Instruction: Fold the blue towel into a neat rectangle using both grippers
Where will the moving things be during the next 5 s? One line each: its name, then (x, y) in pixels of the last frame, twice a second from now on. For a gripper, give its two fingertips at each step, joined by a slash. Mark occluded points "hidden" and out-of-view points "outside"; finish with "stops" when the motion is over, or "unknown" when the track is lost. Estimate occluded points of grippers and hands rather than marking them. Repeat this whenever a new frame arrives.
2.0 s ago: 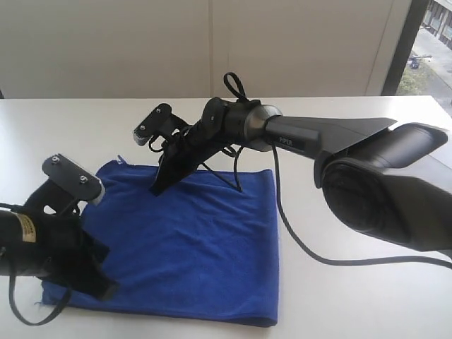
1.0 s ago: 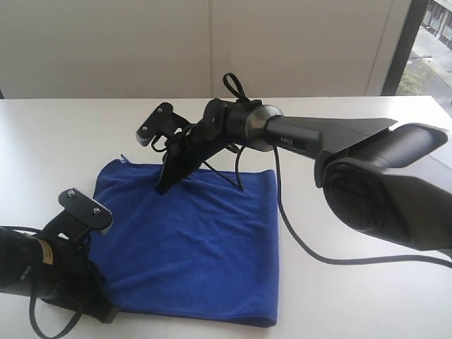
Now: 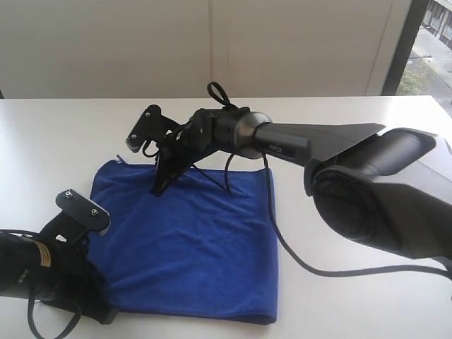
blue towel: (180, 242) (174, 249) (169, 253) (165, 265) (161, 278) (158, 288) (158, 288) (158, 288) (160, 288) (185, 276) (229, 261)
robot's left gripper: (110, 267)/(113, 268) (105, 270)/(107, 271) (75, 239)/(78, 240) (50, 236)/(53, 237) (47, 237)/(50, 238) (47, 237)/(50, 238) (47, 239)/(49, 240) stops
robot's right gripper: (160, 164)/(160, 164) (168, 163)/(168, 163) (232, 224)/(232, 224) (250, 272)/(250, 272) outside outside (245, 202)/(245, 202) (185, 211)/(185, 211) (189, 226)/(189, 226) (223, 221)/(223, 221) (302, 214)/(303, 214)

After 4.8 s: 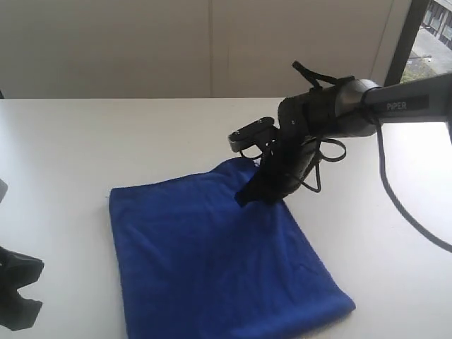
blue towel: (220, 258) (242, 265) (242, 265) (242, 265) (242, 265) (242, 266) (242, 266) (242, 266) (242, 266) (244, 265) (246, 264)
robot's left gripper: (46, 241)/(49, 241) (61, 241)/(64, 241) (151, 267)/(153, 268) (162, 281)/(164, 282) (167, 279)/(169, 280) (135, 311)/(137, 313) (169, 293)/(171, 295) (180, 314)/(182, 316) stops
robot's right gripper: (274, 208)/(274, 208) (297, 169)/(297, 169) (294, 190)/(294, 190) (287, 151)/(301, 145) (286, 172)/(300, 166) (286, 172)/(299, 166) (286, 171)/(300, 165) (289, 163)/(301, 158) (288, 180)/(299, 174) (295, 172)/(296, 172) (301, 172)/(302, 171)

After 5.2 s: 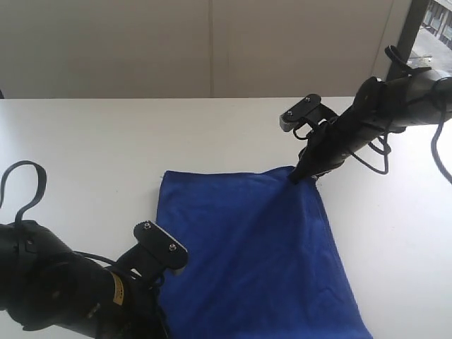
robot's left gripper: (179, 315)/(182, 316) (179, 315)/(182, 316) (179, 315)/(182, 316) (179, 315)/(181, 317) (179, 315)/(182, 317) (179, 315)/(182, 317) (201, 258)/(204, 259) (190, 195)/(193, 195) (192, 210)/(195, 211) stops
robot's right gripper: (298, 174)/(305, 169) (294, 162)/(302, 158) (308, 237)/(308, 237) (318, 223)/(318, 223) (328, 260)/(328, 260) (342, 263)/(342, 263) (330, 191)/(330, 191) (321, 219)/(321, 219) (324, 219)/(324, 219) (325, 219)/(325, 219) (328, 202)/(329, 202)

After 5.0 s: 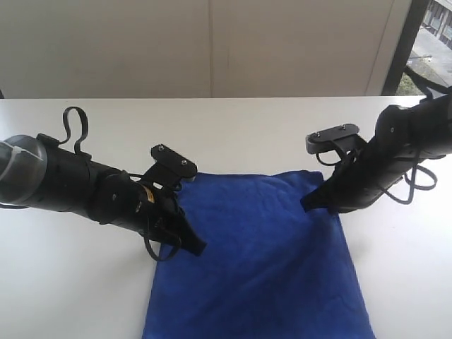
blue towel: (254, 264) (254, 264) (244, 263) (233, 261) (224, 260) stops
robot's left gripper: (192, 210)/(194, 211) (219, 222)/(221, 223) (192, 201)/(194, 202) (195, 206)/(197, 207) (188, 179)/(190, 180) (131, 239)/(133, 241) (119, 259)/(121, 261) (131, 234)/(133, 236) (112, 252)/(113, 255) (136, 292)/(135, 320) (138, 290)/outside
robot's right gripper: (328, 209)/(329, 209) (320, 177)/(320, 177) (312, 195)/(312, 194) (310, 191)/(310, 191) (297, 174)/(297, 174) (277, 194)/(277, 194) (278, 186)/(278, 186) (295, 143)/(295, 143) (333, 177)/(333, 177) (324, 290)/(323, 271) (331, 318)/(324, 272)

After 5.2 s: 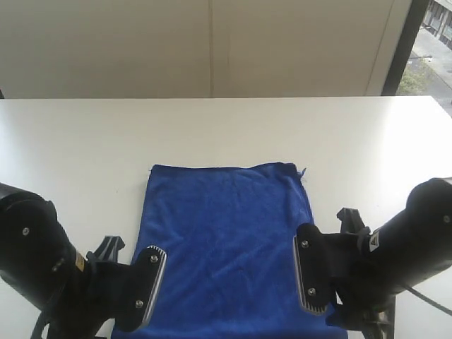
blue towel: (227, 258) (227, 258) (227, 258) (227, 258) (227, 258) (227, 259) (227, 260) (227, 253) (227, 245) (226, 237) (228, 228)
robot's left gripper: (140, 289)/(133, 337) (141, 291)/(135, 338) (140, 291)/(134, 338) (140, 290)/(134, 337) (140, 290)/(136, 337) (136, 310)/(135, 326) (129, 322)/(128, 328) (130, 298)/(130, 304) (151, 238)/(152, 243) (141, 210)/(142, 215) (141, 185)/(143, 189)
robot's right gripper: (332, 324)/(324, 280) (337, 335)/(328, 290) outside/(321, 301) outside/(323, 311) outside/(326, 321) outside/(328, 332) outside (333, 311)/(333, 309) (331, 260)/(331, 258) (313, 235)/(313, 233) (307, 205)/(307, 203)

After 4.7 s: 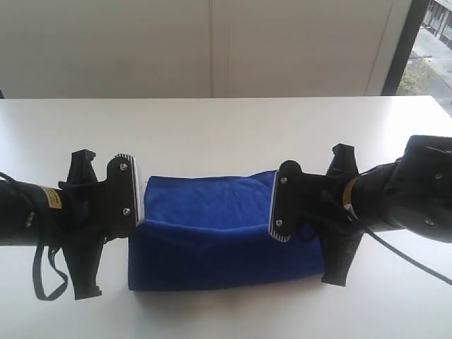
blue towel: (226, 233) (230, 225) (230, 217) (229, 209) (226, 204) (224, 203) (224, 202) (225, 202) (225, 202) (225, 206) (212, 210)
robot's left gripper: (138, 198)/(139, 203) (149, 175)/(151, 180) (152, 145)/(153, 149) (155, 146)/(156, 150) (157, 147)/(158, 151) (158, 157)/(160, 160) (140, 131)/(158, 163) (133, 105)/(155, 134) (165, 171)/(167, 172) (164, 200)/(166, 202) (145, 200)/(146, 202)
robot's right gripper: (308, 220)/(309, 218) (309, 200)/(310, 198) (300, 171)/(300, 170) (295, 166)/(296, 165) (287, 173)/(287, 172) (279, 176)/(279, 175) (285, 182)/(293, 155) (296, 140)/(311, 114) (292, 168)/(292, 168) (285, 228)/(285, 227) (292, 186)/(292, 186)

